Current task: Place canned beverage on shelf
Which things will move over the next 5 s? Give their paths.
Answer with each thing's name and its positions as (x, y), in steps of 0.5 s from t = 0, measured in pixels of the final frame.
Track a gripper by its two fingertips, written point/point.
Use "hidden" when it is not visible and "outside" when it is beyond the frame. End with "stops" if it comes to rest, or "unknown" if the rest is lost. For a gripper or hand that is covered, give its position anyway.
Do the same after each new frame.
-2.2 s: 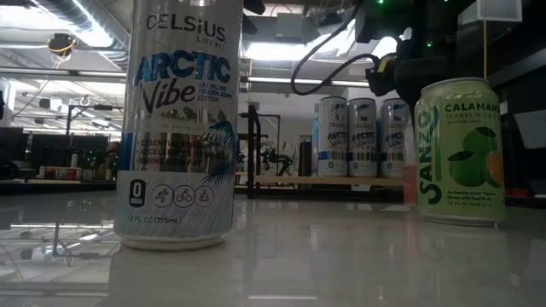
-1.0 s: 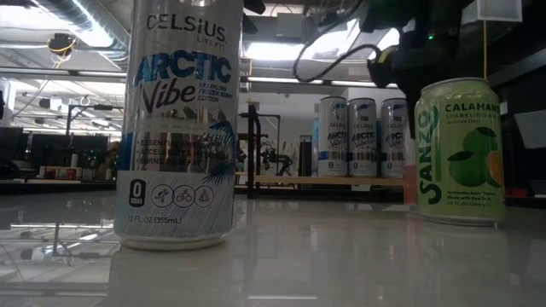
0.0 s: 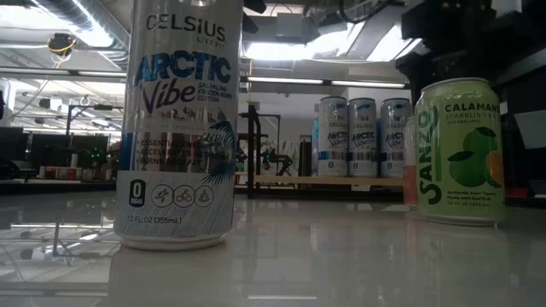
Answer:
pink and white Spindrift can: (429, 163) (429, 163) (429, 163) (429, 163) (429, 163) (421, 160) (397, 154) (357, 153) (324, 160) stops
right gripper: (423, 107)/(482, 106) (409, 114)/(470, 113) (399, 122)/(460, 121) (400, 133)/(458, 132) (401, 144)/(455, 143) (399, 142)/(443, 142) (384, 133)/(412, 137) (349, 132)/(363, 138) (317, 141)/(324, 148) (316, 141)/(324, 148) (315, 135)/(325, 140)

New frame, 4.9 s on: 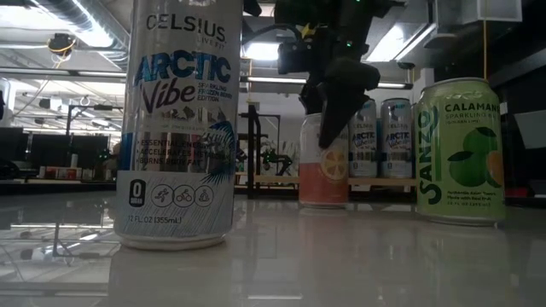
pink and white Spindrift can: (323, 161) (323, 161) (323, 161) (323, 161) (323, 161) (323, 161) (323, 161) (324, 161) (324, 150) (321, 105) (314, 84)
left gripper: outside outside (236, 41)/(286, 25) (260, 68)/(305, 55) (290, 102)/(330, 92) (306, 128)/(345, 123) (303, 139)/(345, 141) (304, 137)/(345, 139) (305, 125)/(343, 124) (304, 83)/(337, 82) (298, 65)/(326, 65)
right gripper: (314, 141)/(323, 148) (318, 111)/(332, 106) (366, 59)/(378, 55) (397, 59)/(411, 58) (422, 73)/(439, 74) (437, 81)/(456, 84) stops

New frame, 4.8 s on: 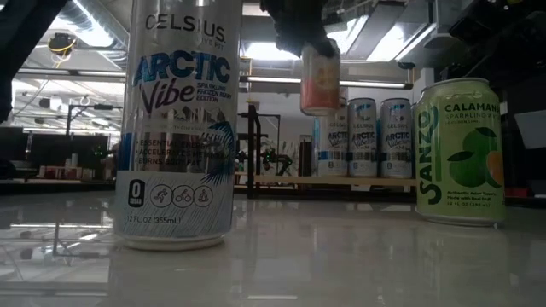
pink and white Spindrift can: (320, 78) (305, 94) (293, 112) (292, 135) (292, 148) stops
left gripper: (304, 58)/(333, 57) (290, 75)/(316, 77) (278, 94)/(302, 98) (277, 118)/(301, 122) (277, 129)/(300, 135) (277, 130)/(300, 136) (276, 130)/(299, 136) (276, 130)/(299, 136) (276, 132)/(299, 139) stops

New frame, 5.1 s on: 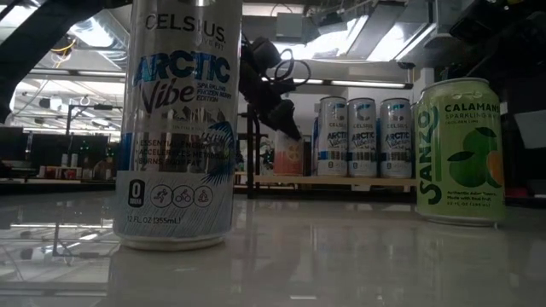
left gripper: (275, 132)/(300, 142) (278, 124)/(305, 130) (283, 78)/(305, 75) outside outside outside outside outside outside outside outside
right gripper: (437, 82)/(456, 85) (437, 82)/(456, 85) (418, 90)/(448, 90) (406, 58)/(439, 58) (399, 39)/(433, 39) outside outside (435, 30)/(491, 32) (431, 60)/(484, 67) (430, 88)/(480, 94) (429, 104)/(480, 109)

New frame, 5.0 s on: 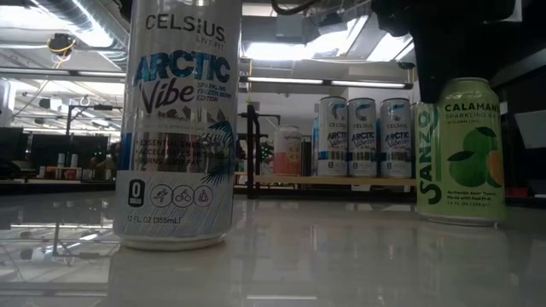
green Sanzo can: (460, 153) (460, 153) (458, 153) (419, 155) (381, 157) (357, 159) (353, 158) stops
right gripper: (429, 104)/(480, 109) (433, 125)/(482, 126) (434, 125)/(477, 126) (397, 128)/(436, 131) (360, 131)/(394, 136) (330, 136)/(377, 141) (325, 135)/(376, 141) (326, 124)/(381, 129) (330, 105)/(388, 109) (334, 87)/(396, 89) (394, 67)/(449, 51)

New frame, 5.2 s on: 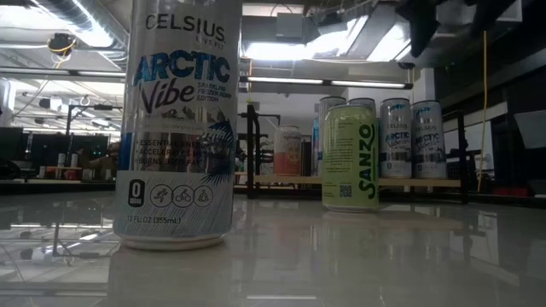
left gripper: outside outside outside (335, 89)/(383, 74) (331, 109)/(386, 96) (326, 126)/(386, 119) (328, 126)/(391, 119) (327, 129)/(392, 117) (324, 137)/(381, 124) (322, 135)/(378, 125) (327, 131)/(383, 124)
right gripper: (418, 60)/(471, 36) (427, 76)/(482, 57) (435, 92)/(493, 77) (444, 108)/(503, 98) (441, 116)/(512, 107) stops

